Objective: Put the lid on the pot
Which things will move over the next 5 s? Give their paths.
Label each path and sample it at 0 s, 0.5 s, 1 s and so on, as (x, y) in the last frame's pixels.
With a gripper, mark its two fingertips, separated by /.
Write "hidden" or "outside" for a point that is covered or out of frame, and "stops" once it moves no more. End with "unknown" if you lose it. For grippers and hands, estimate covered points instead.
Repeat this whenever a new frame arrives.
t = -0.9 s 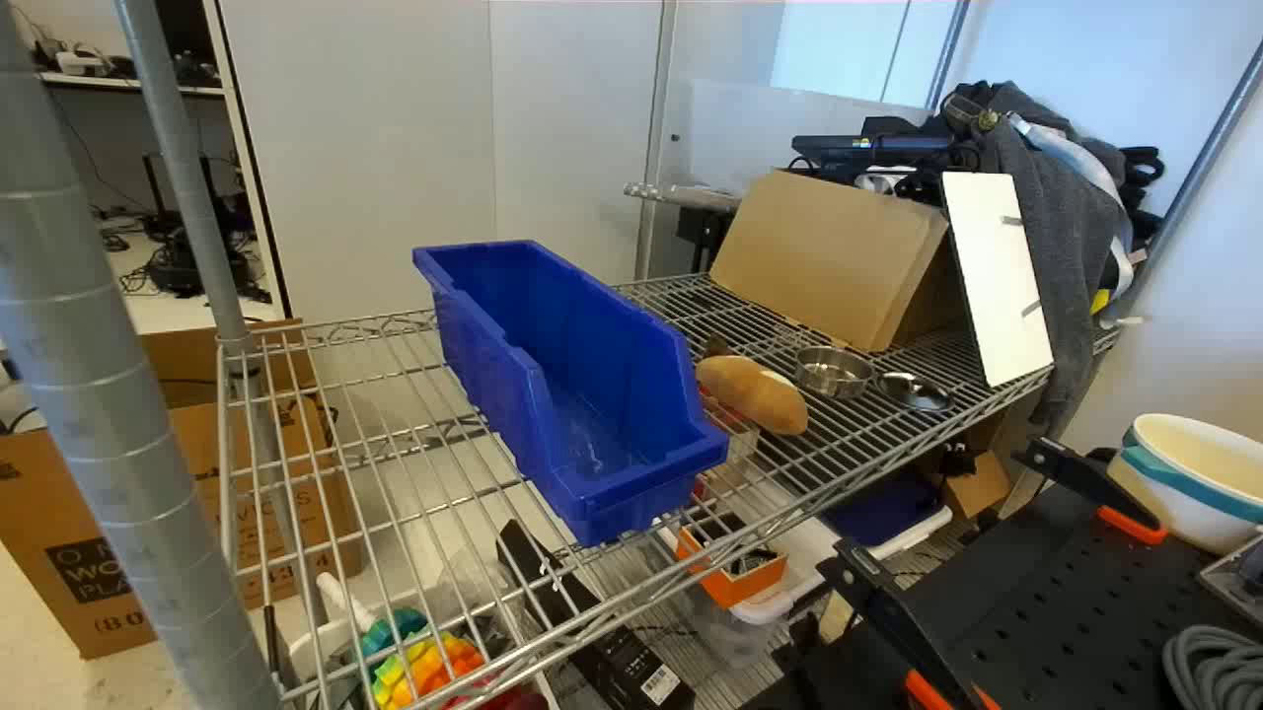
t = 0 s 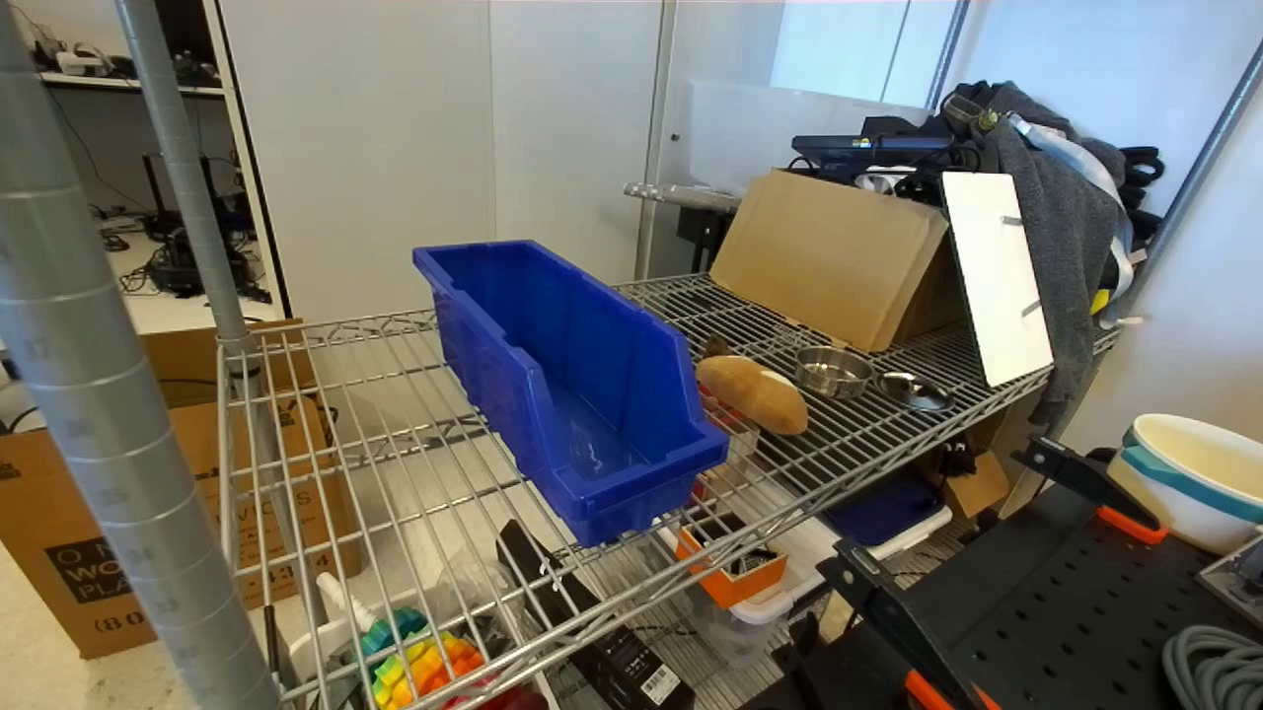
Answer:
gripper: outside outside outside outside (1173, 163)/(1152, 144) (1054, 234)/(1016, 233) (997, 303)/(957, 311) (974, 354)/(933, 369) (950, 370)/(907, 386) (933, 383)/(903, 394) (922, 383)/(911, 387)

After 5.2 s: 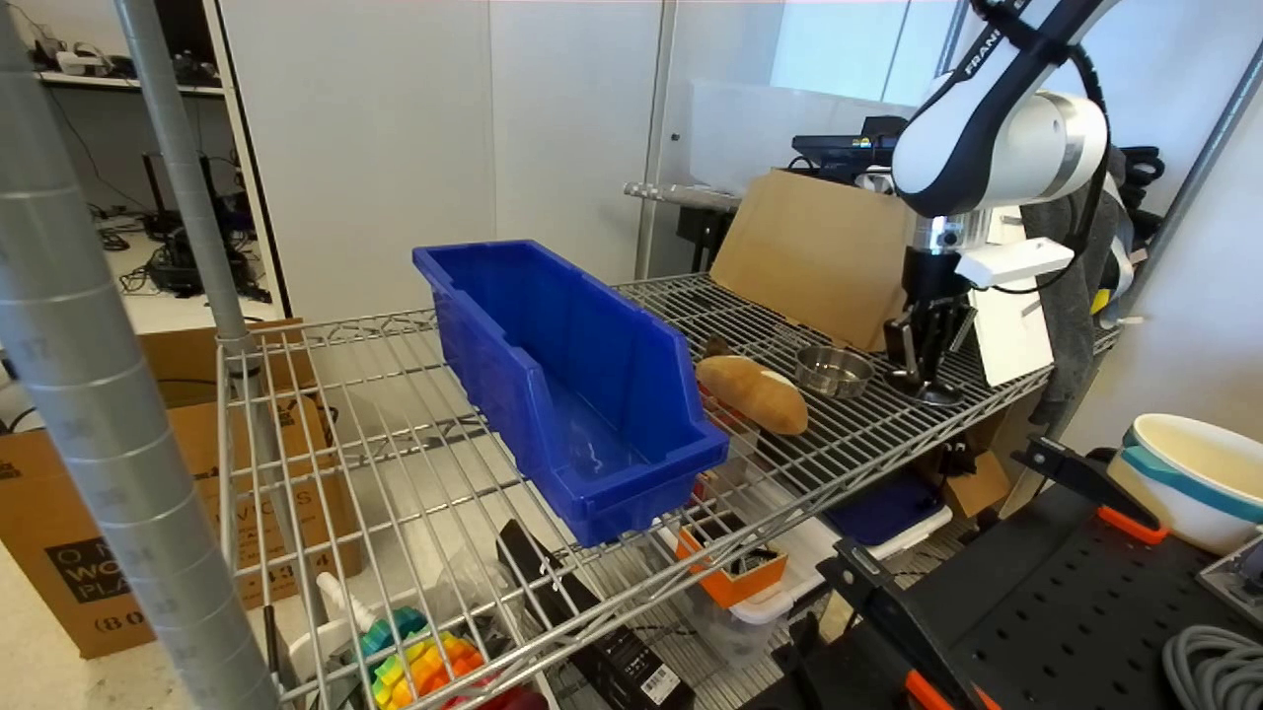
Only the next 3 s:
metal pot lid with knob: (926, 387) (912, 313) (859, 313) (832, 341) (829, 359) stops
gripper: (925, 383)/(914, 387) (925, 306)/(914, 309) (862, 307)/(850, 310) (835, 336)/(823, 338) (831, 355)/(819, 358) (846, 351)/(828, 357) (851, 334)/(806, 350)

